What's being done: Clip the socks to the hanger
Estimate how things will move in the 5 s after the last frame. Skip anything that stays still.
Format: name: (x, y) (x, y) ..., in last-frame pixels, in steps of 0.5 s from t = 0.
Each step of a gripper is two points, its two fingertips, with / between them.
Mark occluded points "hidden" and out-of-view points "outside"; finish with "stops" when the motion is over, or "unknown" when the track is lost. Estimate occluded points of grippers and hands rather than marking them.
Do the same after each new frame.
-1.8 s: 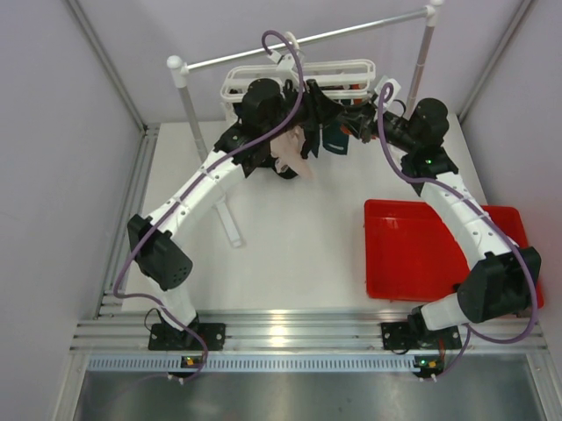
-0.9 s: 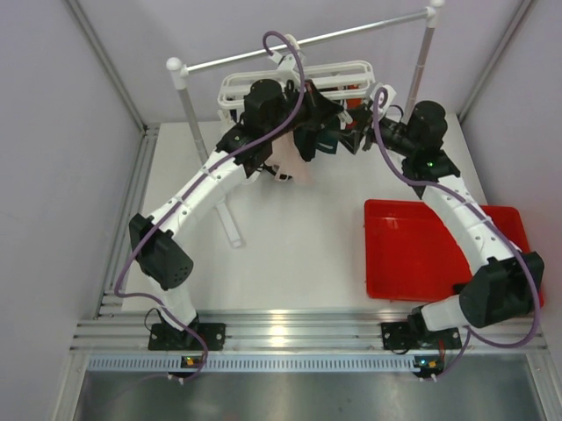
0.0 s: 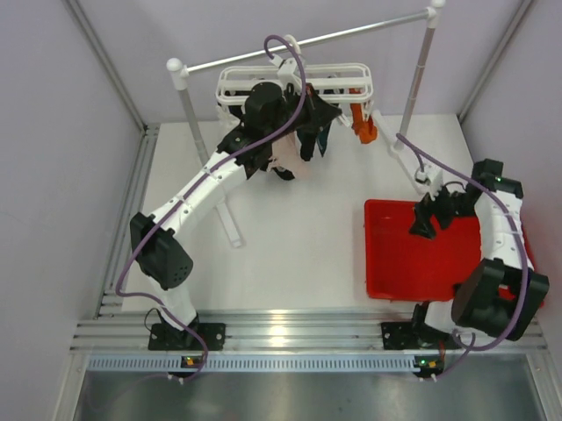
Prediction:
black sock: (472, 289) hidden hidden hidden (427, 240) (419, 247) (419, 247) (419, 247) (419, 247) (419, 247) (419, 236)
robot's right gripper: (409, 230)/(422, 213) (448, 278)/(465, 266) (461, 291)/(476, 284) (460, 242)/(461, 242) (415, 250)/(425, 229) (428, 244)/(434, 232) (413, 269)/(414, 248) (413, 261)/(413, 247) (412, 258)/(408, 239) (410, 256)/(407, 246) (409, 248)/(409, 248)

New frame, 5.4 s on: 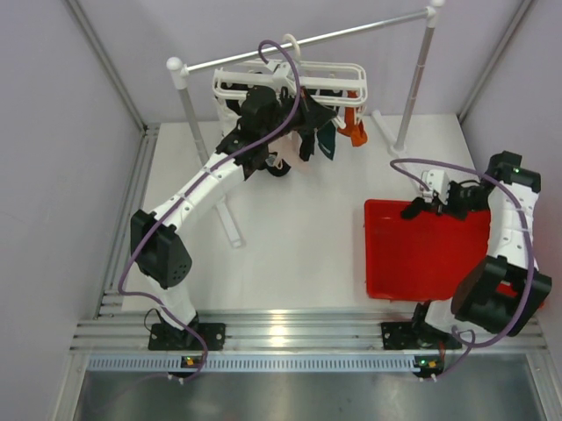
black sock: (418, 208) (404, 248) (401, 231) (400, 230) (400, 230) (400, 210) (385, 169) (361, 157) (351, 162) (349, 152) (348, 143)
robot's right gripper: (430, 209)/(430, 208) (408, 238)/(408, 238) (402, 221)/(404, 210) (398, 225)/(402, 214) (390, 229)/(397, 219) (393, 217)/(393, 216) (383, 159)/(383, 158) (355, 150)/(355, 149) (340, 155)/(341, 154) (342, 148)/(343, 147) (344, 136)/(344, 135)

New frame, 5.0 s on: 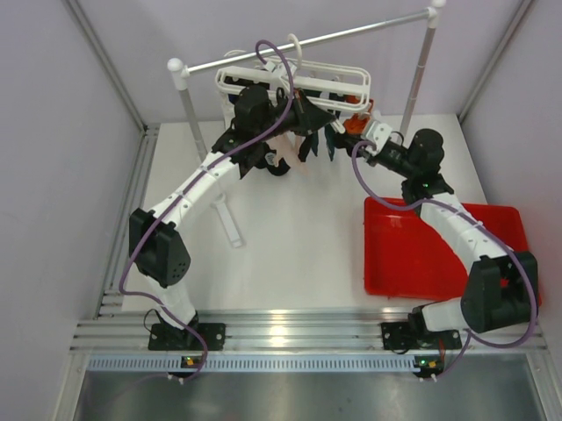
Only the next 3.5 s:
black sock: (348, 143) (349, 143) (350, 142) (350, 142) (348, 141) (343, 126) (337, 124) (334, 129)
orange sock: (357, 118) (357, 117) (357, 117) (361, 114) (354, 117) (354, 100) (353, 98) (353, 107)
white clip hanger: (293, 83) (294, 83) (294, 83) (308, 81) (287, 88) stops
robot's left gripper: (334, 117)/(334, 117) (334, 117)/(334, 117) (334, 117)/(334, 117) (328, 121)/(340, 122) (304, 136)/(323, 146) (282, 170)/(303, 188) (239, 187)/(262, 207) (183, 206)/(215, 217)
robot's right gripper: (344, 136)/(344, 135) (344, 132)/(344, 132) (343, 132)/(343, 131) (343, 131)/(343, 130) (343, 135)/(347, 129) (342, 178)/(356, 150) (357, 207)/(378, 179) (367, 223)/(392, 199)

